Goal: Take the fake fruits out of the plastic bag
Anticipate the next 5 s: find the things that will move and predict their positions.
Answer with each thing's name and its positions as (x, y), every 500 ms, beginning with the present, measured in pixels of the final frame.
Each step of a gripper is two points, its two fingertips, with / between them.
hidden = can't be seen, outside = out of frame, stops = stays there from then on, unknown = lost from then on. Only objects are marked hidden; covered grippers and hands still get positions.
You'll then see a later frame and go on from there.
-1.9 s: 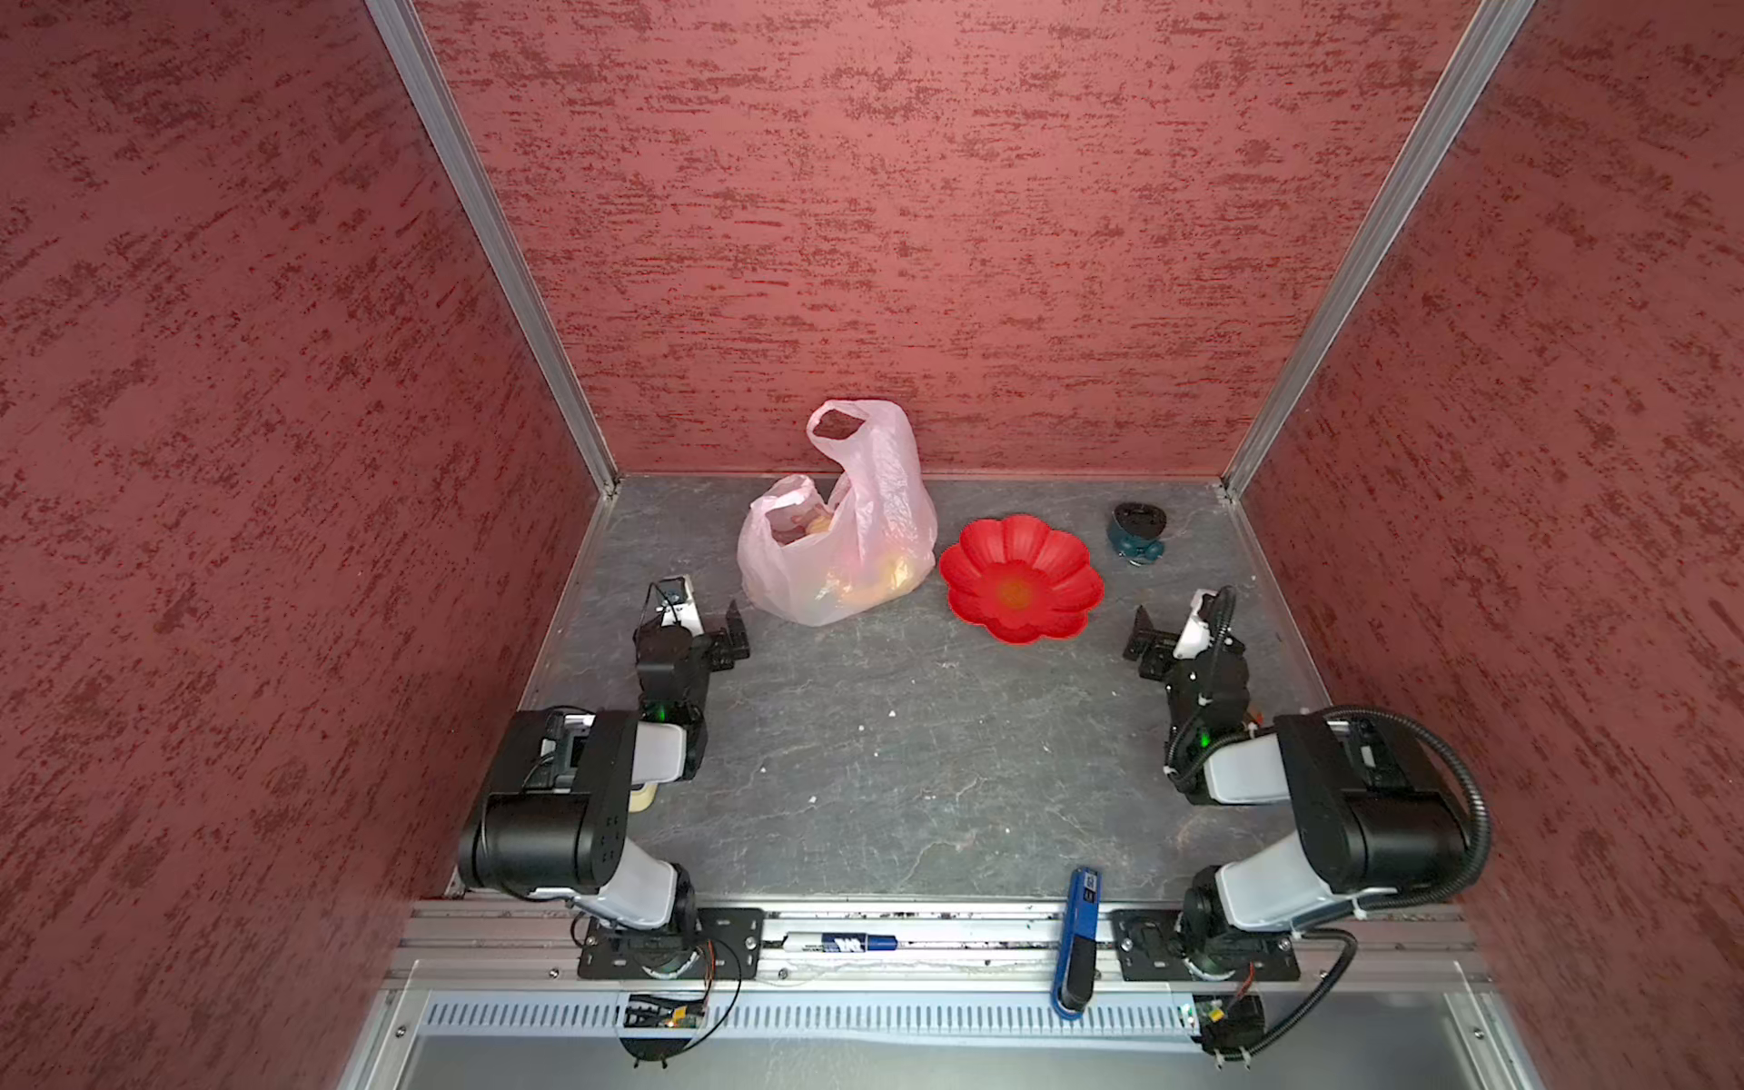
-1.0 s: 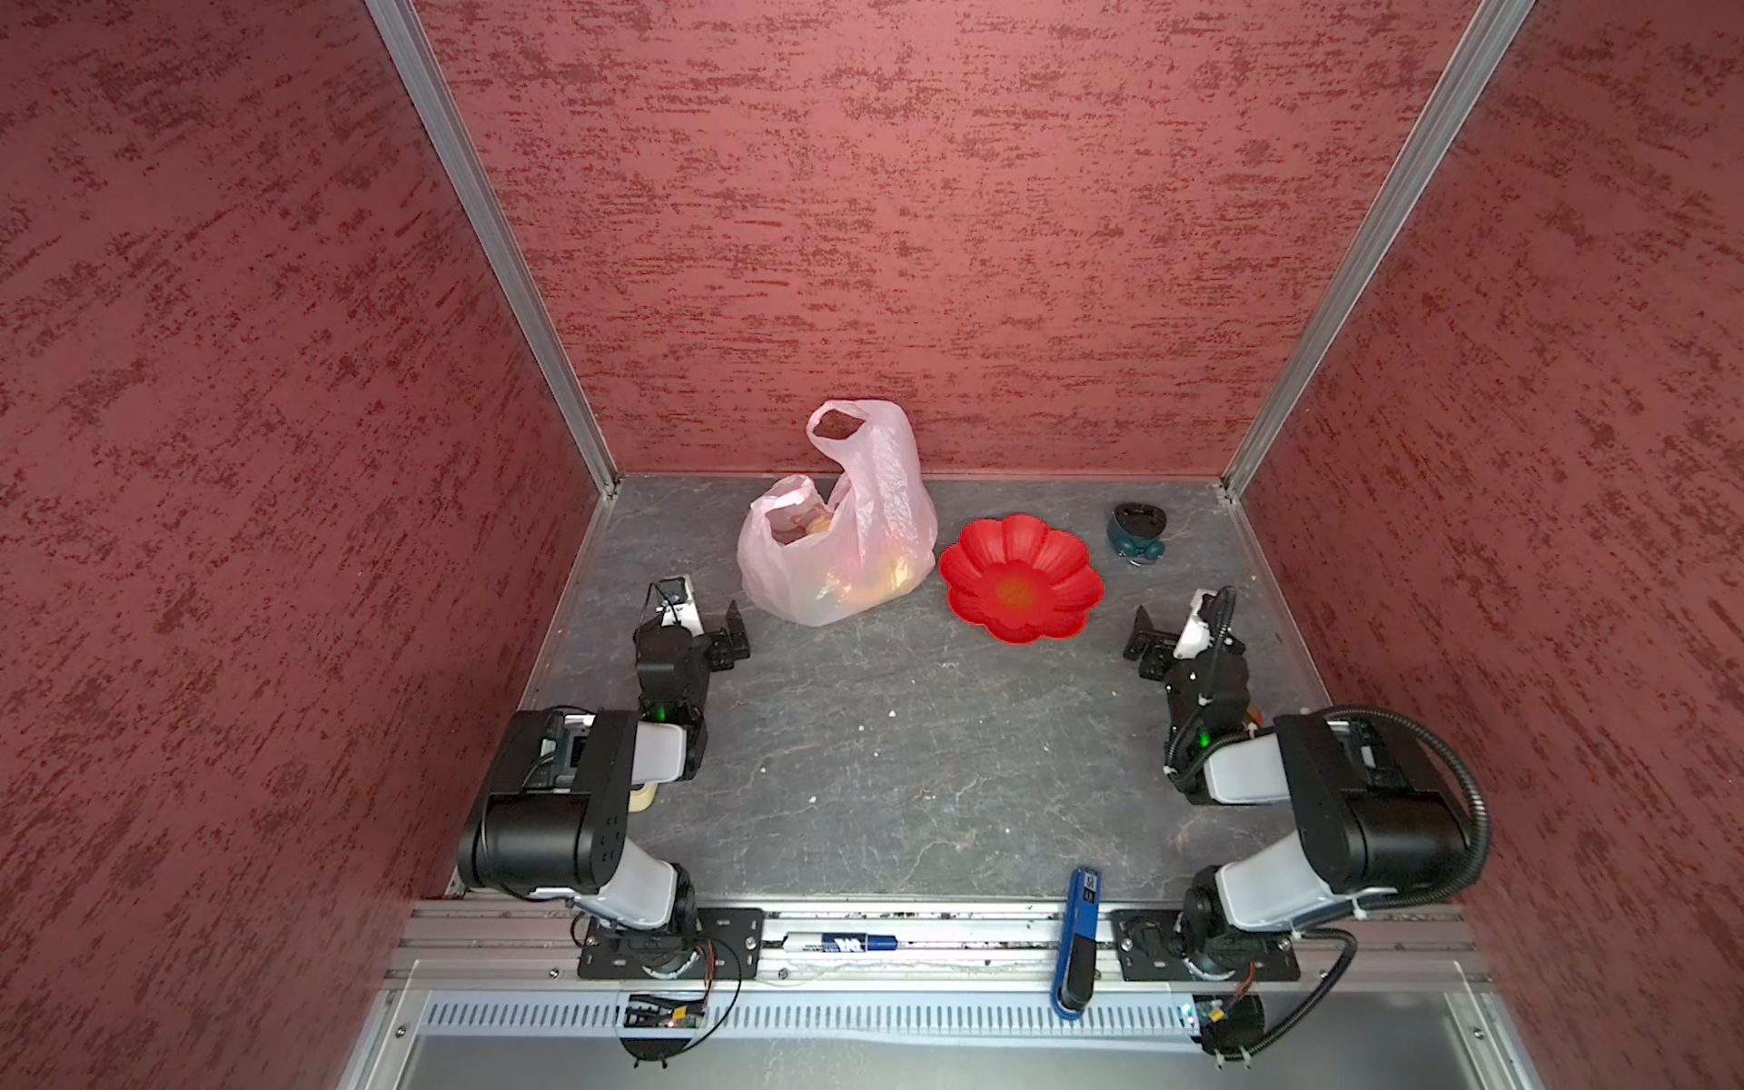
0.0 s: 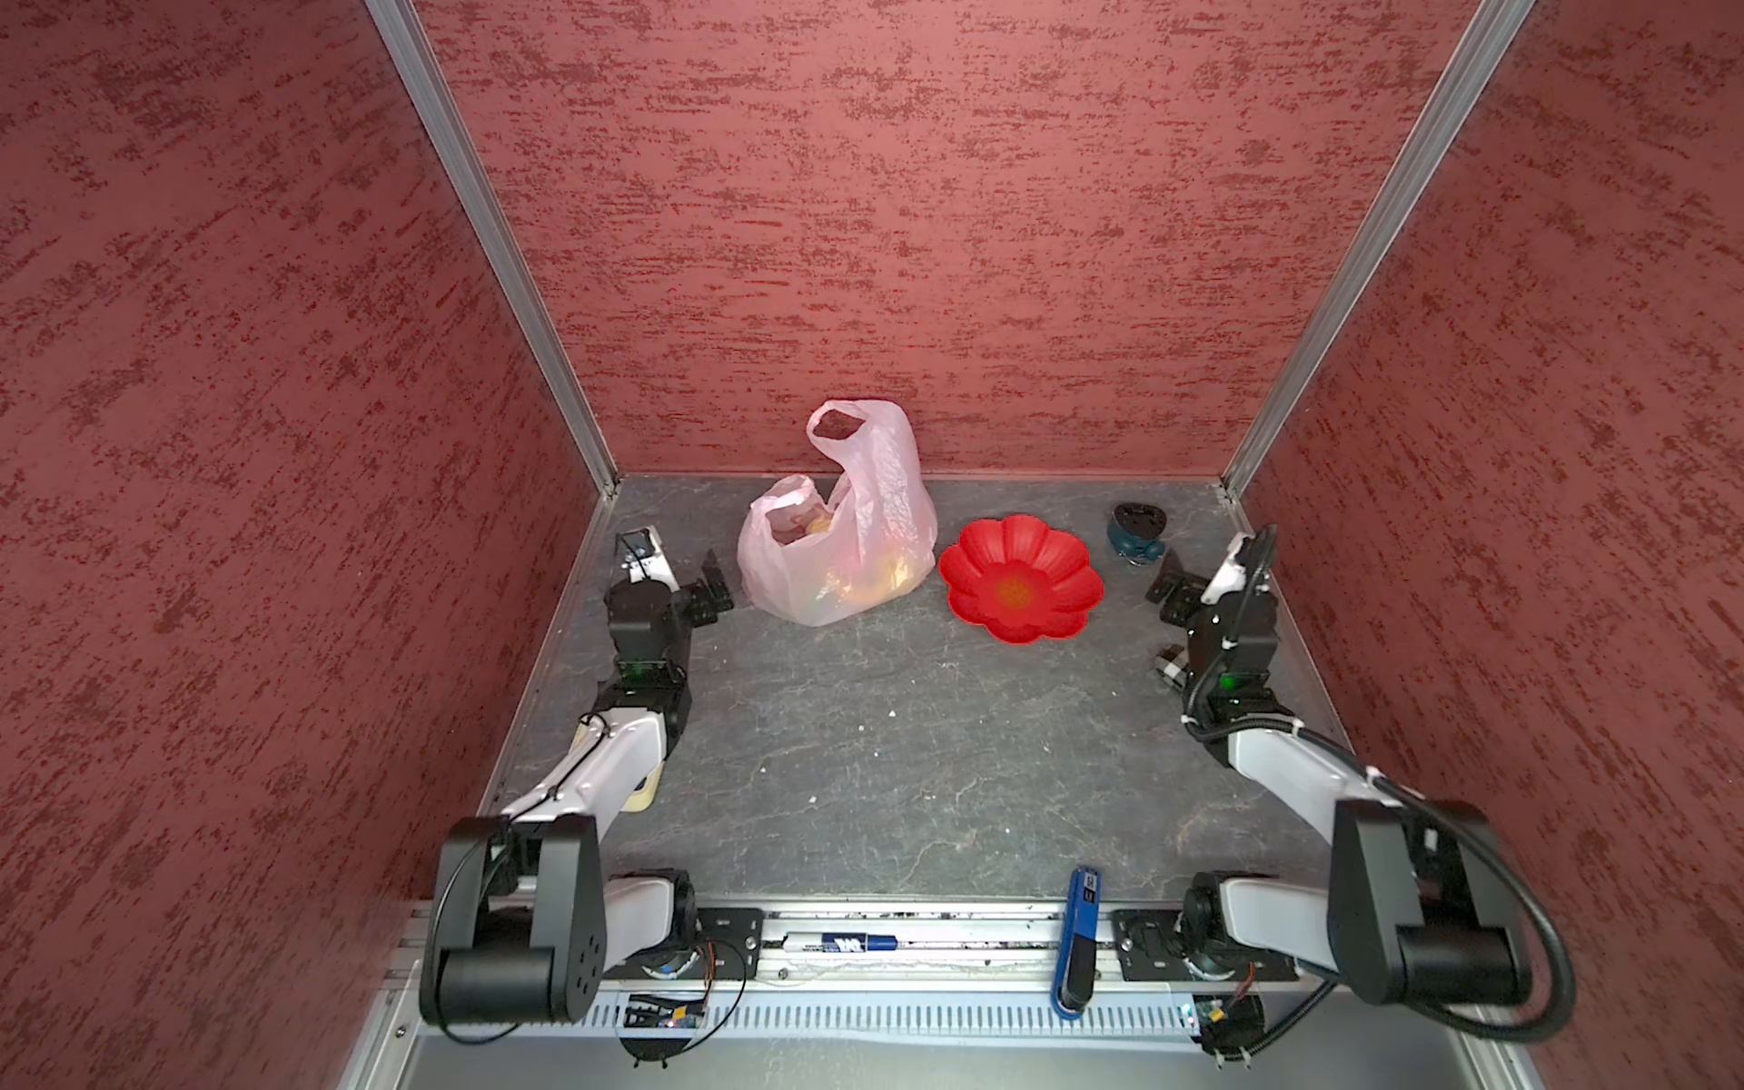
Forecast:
red flower-shaped bowl: (1019, 578) (1019, 578) (1019, 578) (1019, 578) (1019, 578) (1017, 578) (1016, 579) (1031, 620) (1037, 672) (1032, 699) (1034, 706)
robot's left gripper: (641, 571)/(709, 554) (632, 558)/(692, 527) (672, 558)/(734, 532) (697, 574)/(760, 552) (683, 577)/(750, 555) (665, 574)/(734, 549) (651, 573)/(719, 544) (653, 564)/(718, 533) (656, 555)/(721, 522) (690, 536)/(761, 512) (723, 520)/(795, 517)
robot's right gripper: (1172, 553)/(1240, 576) (1193, 522)/(1254, 560) (1113, 550)/(1164, 577) (1078, 587)/(1112, 605) (1070, 601)/(1097, 616) (1068, 607)/(1082, 615) (1068, 607)/(1069, 608) (1091, 655)/(1092, 656) (1100, 726)/(1101, 727) (1089, 750)/(1090, 752) (1090, 759)/(1097, 765)

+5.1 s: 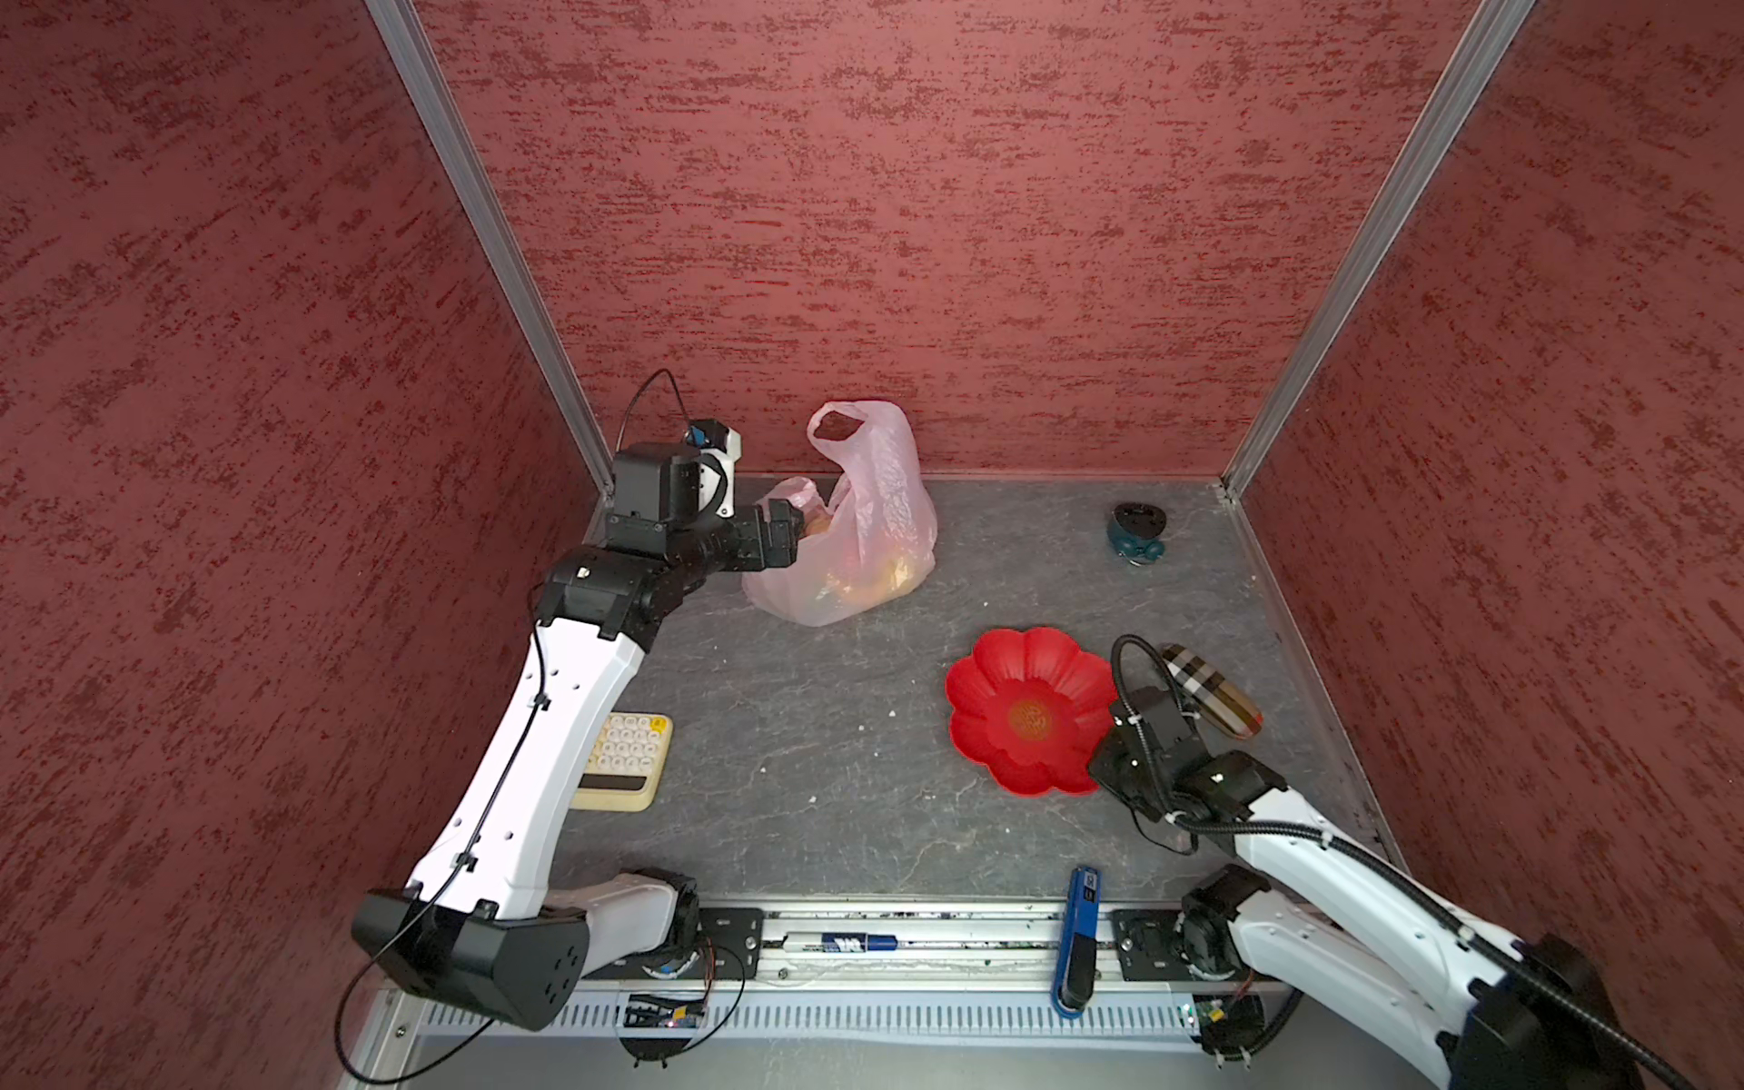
pink plastic bag: (839, 531) (842, 529) (845, 526) (827, 549) (820, 570) (816, 570) (810, 583) (803, 605) (807, 649) (809, 638) (809, 629)
red fake fruit: hidden hidden hidden hidden hidden hidden hidden (839, 613) (839, 662) stops
yellow fake banana: hidden hidden hidden hidden hidden (788, 599) (791, 607) (797, 621) (820, 670) (809, 657) (804, 649)
green fake fruit: (834, 589) (834, 589) (839, 589) hidden hidden hidden hidden hidden (785, 673) hidden hidden
orange fake fruit: (894, 572) (894, 572) (897, 572) (891, 590) (885, 608) (883, 610) (878, 607) (869, 601) hidden hidden hidden
beige fake fruit: (815, 526) (815, 526) hidden hidden (796, 573) (798, 574) (786, 589) (766, 612) (758, 651) (805, 638) (820, 632)
robot's left gripper: (729, 518)/(800, 517) (768, 508)/(786, 508) (747, 512)/(748, 512) (716, 540)/(717, 540) (725, 573)/(726, 573) (728, 579)/(729, 578) (724, 579)/(725, 579) (708, 606)/(708, 605) (710, 654)/(730, 640) (719, 649)/(781, 616) (718, 602)/(785, 582)
robot's right gripper: (1090, 760)/(1103, 769) (1083, 730)/(1116, 753) (1084, 657)/(1130, 678) (1018, 562)/(1068, 574) (868, 519)/(922, 520) (824, 511)/(876, 506) (842, 522)/(849, 521) (872, 567)/(872, 566) (867, 673)/(868, 673) (866, 657)/(867, 656) (869, 651)/(870, 651)

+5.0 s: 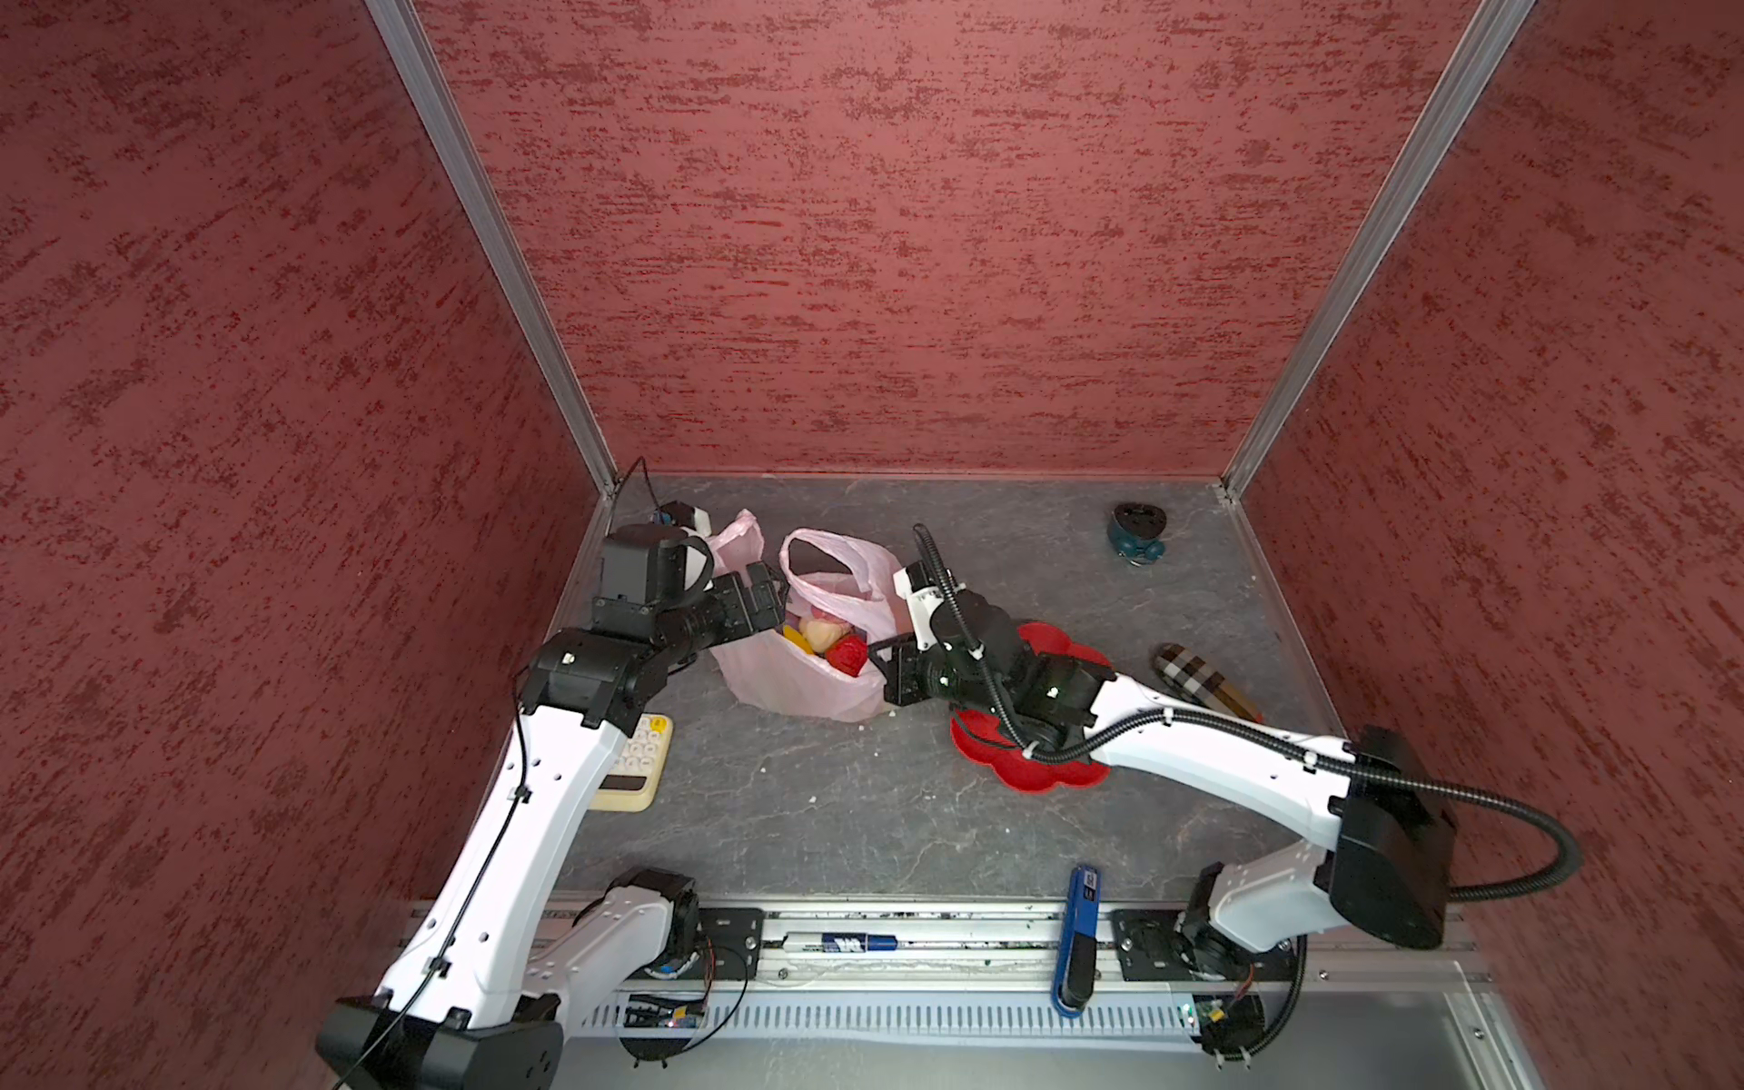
pink plastic bag: (809, 629) (807, 624) (804, 627) (811, 627) (821, 627) (824, 646) (826, 670) (831, 670) (834, 665) (831, 652) (820, 649)
robot's left gripper: (718, 602)/(785, 582) (709, 563)/(784, 564) (689, 544)/(767, 548) (701, 531)/(764, 537) (712, 550)/(739, 550) (721, 624)/(730, 621) (703, 676)/(710, 671) (712, 673)/(720, 668) (718, 671)/(724, 666) (711, 664)/(735, 644) (680, 646)/(722, 612)
robot's right gripper: (869, 651)/(870, 651) (870, 649)/(872, 649) (870, 645)/(872, 645) (873, 639)/(875, 639) (884, 639)/(886, 638) (902, 670)/(904, 670) (924, 669)/(926, 669) (928, 668)/(934, 669) (938, 647)/(952, 652) (936, 634)/(941, 636) (916, 638)/(919, 639)

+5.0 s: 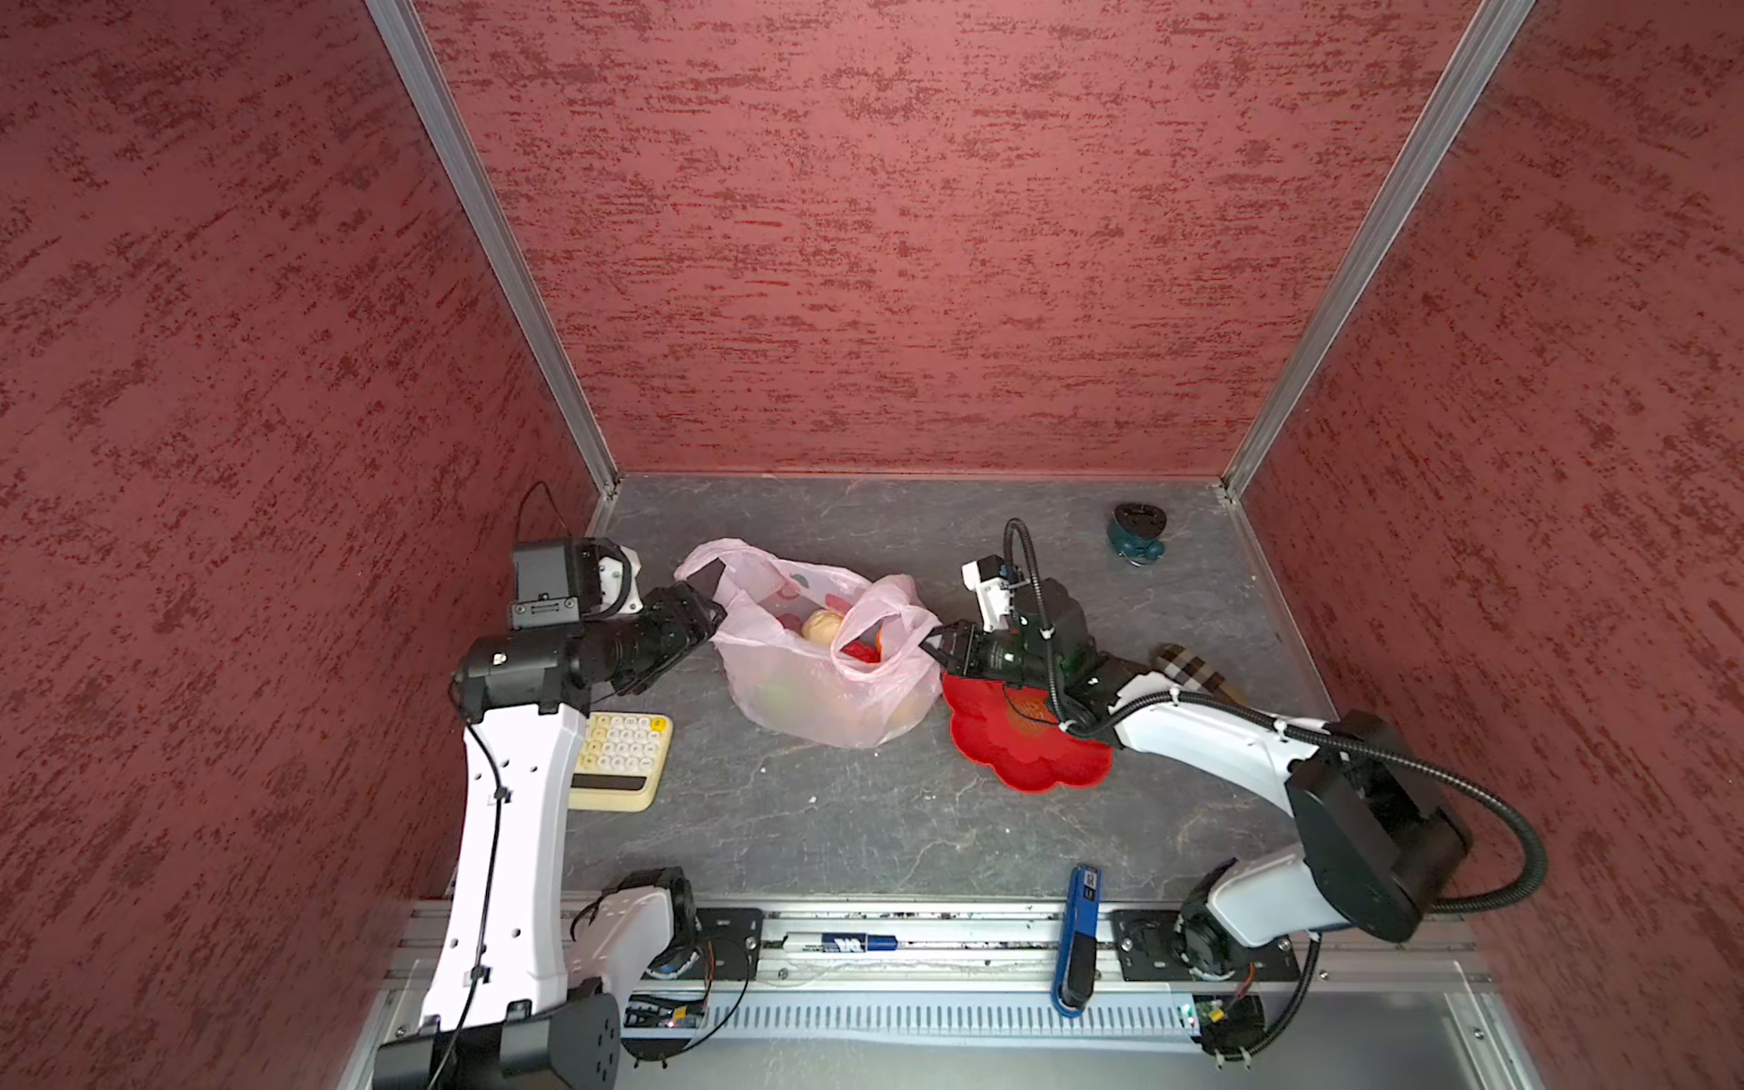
red fake fruit: (858, 651) (858, 651) (858, 654) (858, 654) (857, 655) (853, 657) hidden (809, 632) (810, 632) (812, 632) hidden
orange fake fruit: (886, 638) (886, 638) (886, 640) (886, 640) (885, 641) (883, 643) hidden (835, 610) (840, 611) (845, 616) hidden
beige fake fruit: (823, 627) (821, 629) (823, 632) (823, 635) (824, 638) (820, 634) (794, 619) (778, 620) stops
robot's left gripper: (680, 646)/(722, 612) (671, 556)/(732, 527) (743, 554)/(806, 558) (739, 579)/(808, 588) (749, 611)/(806, 623) (755, 609)/(768, 610) (684, 587)/(696, 584) (730, 611)/(741, 606) (750, 598)/(760, 593) stops
robot's right gripper: (916, 638)/(919, 639) (916, 639)/(918, 639) (923, 655)/(925, 655) (923, 655)/(925, 656) (924, 655)/(926, 656) (927, 658)/(929, 659) (925, 628)/(927, 628) (914, 604)/(932, 608) (930, 533)/(939, 532) (792, 590)/(798, 588) (788, 645)/(793, 643)

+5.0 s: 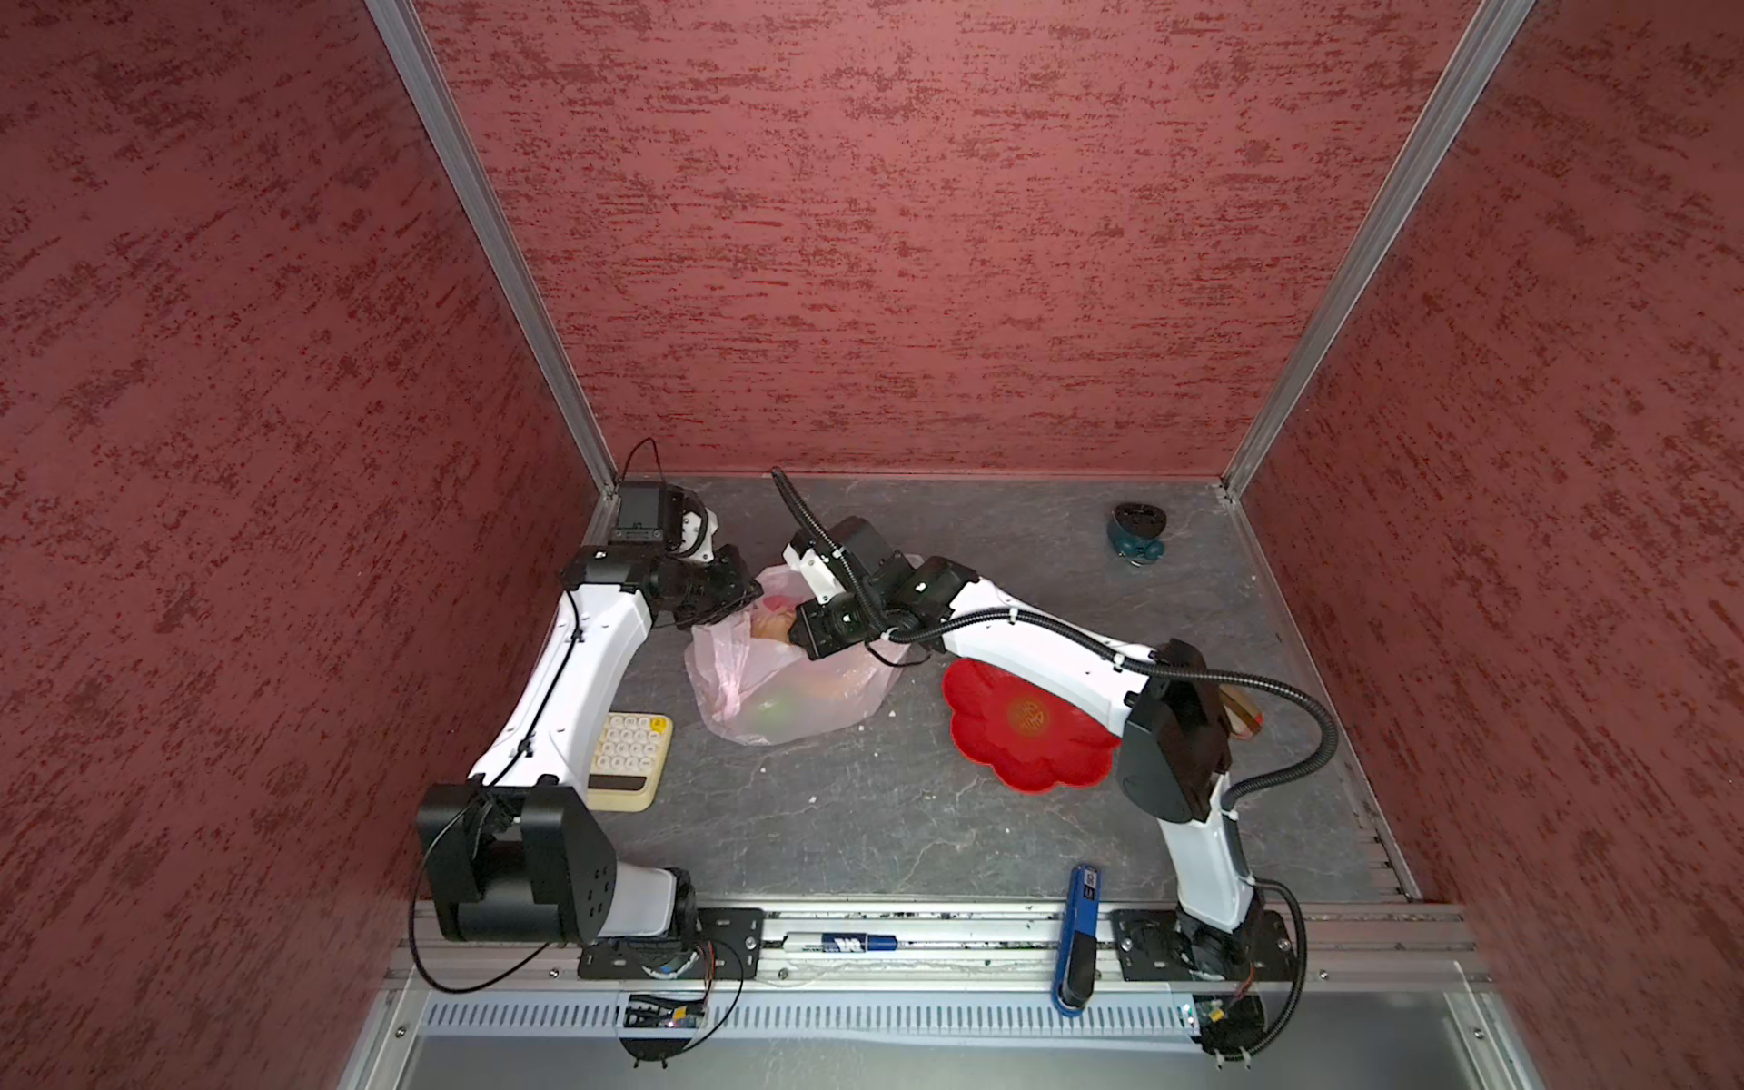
red fake fruit: hidden (809, 651) (807, 651) (807, 649) (807, 643) hidden hidden (815, 608) (929, 540) hidden hidden
robot's left gripper: (751, 595)/(760, 590) (749, 591)/(756, 586) (763, 625)/(772, 620) (753, 640)/(761, 635) (753, 631)/(761, 627) (752, 624)/(760, 619) stops
robot's right gripper: (789, 638)/(794, 636) (819, 791)/(824, 788) (781, 704)/(802, 693) (792, 682)/(832, 667) (789, 656)/(842, 643) (796, 646)/(836, 640) (811, 644)/(830, 640) (815, 620)/(834, 615) (920, 556)/(941, 553) (1000, 646)/(1021, 647) (1003, 716)/(1027, 718)

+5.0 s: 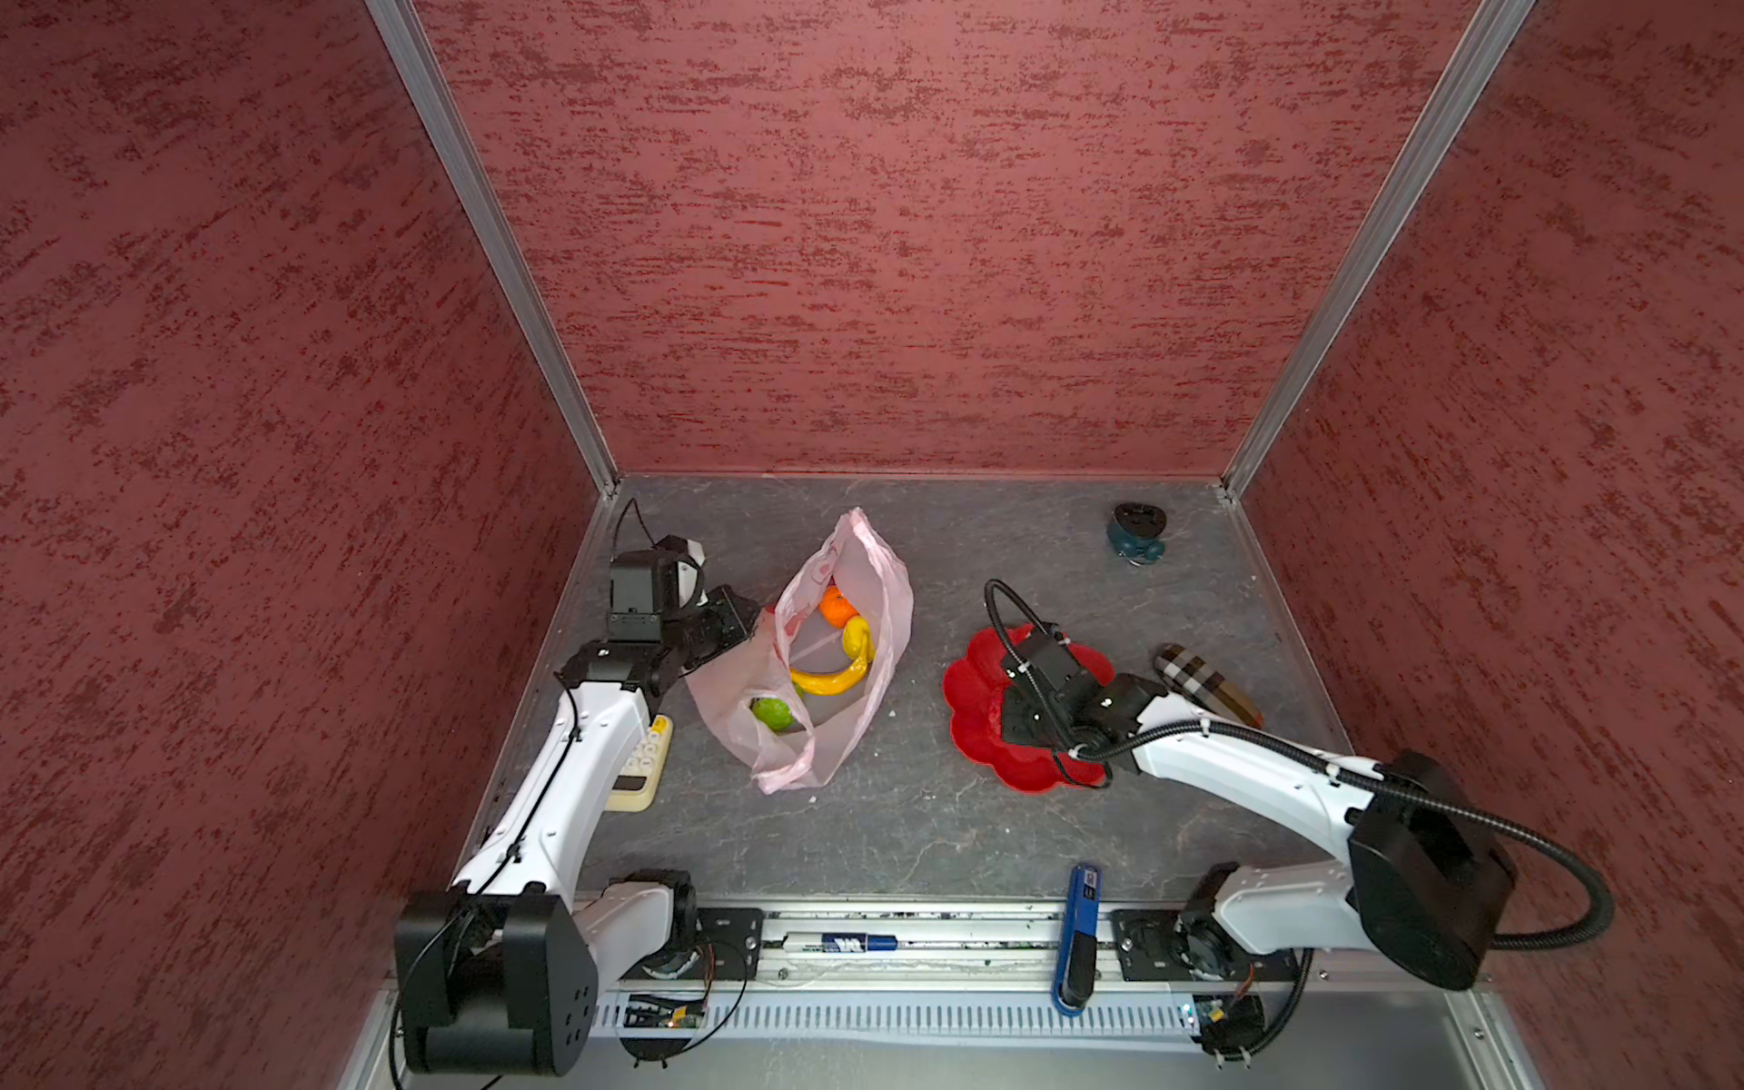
yellow fake banana: (837, 665) (837, 665) (837, 665) (837, 665) (837, 665) (837, 669) (837, 673) (837, 674) (837, 689) (828, 673) (807, 690)
robot's left gripper: (750, 611)/(758, 607) (751, 613)/(759, 608) (751, 606)/(765, 598) (777, 608)/(812, 597) (775, 614)/(815, 608) (783, 611)/(798, 607) stops
robot's right gripper: (1001, 715)/(1028, 718) (957, 639)/(996, 640) (800, 643)/(828, 633) (816, 648)/(843, 641) (816, 646)/(843, 640) (799, 656)/(837, 649) (824, 654)/(864, 647) (838, 654)/(875, 649) (857, 655)/(864, 654) (857, 625)/(862, 625) (857, 625)/(863, 624)

